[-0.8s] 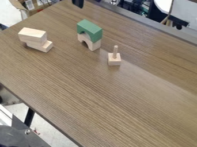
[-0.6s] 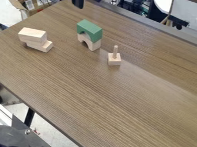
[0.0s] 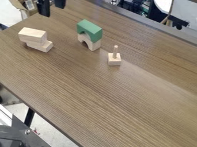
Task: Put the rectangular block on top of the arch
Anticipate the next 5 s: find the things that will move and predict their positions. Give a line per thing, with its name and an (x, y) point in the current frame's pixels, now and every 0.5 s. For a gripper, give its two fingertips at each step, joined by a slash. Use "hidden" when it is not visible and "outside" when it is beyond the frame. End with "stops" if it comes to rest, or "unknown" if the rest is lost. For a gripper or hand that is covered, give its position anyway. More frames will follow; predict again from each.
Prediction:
plain rectangular wooden block: (32, 35) (32, 35) (32, 35) (32, 35) (32, 35) (32, 35) (35, 31) (42, 21) (57, 11) (73, 3) (79, 7)
black robot gripper: (45, 16)/(60, 7) (32, 22)/(44, 12) (28, 27)/(41, 17) (25, 32)/(37, 22) (25, 36)/(37, 26) (26, 39)/(36, 30) (30, 35)/(38, 27) (36, 25)/(45, 18) (51, 14)/(61, 8) (66, 6)/(77, 1) (73, 11)/(83, 4)

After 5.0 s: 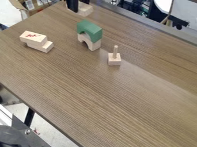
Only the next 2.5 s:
plain rectangular wooden block: (79, 7) (83, 11) (85, 17) (86, 21) stops
black robot gripper: (73, 11)/(83, 4) (77, 15)/(87, 8) (79, 21)/(89, 14) (79, 22)/(90, 15) (72, 16)/(87, 8) (66, 12)/(84, 2)

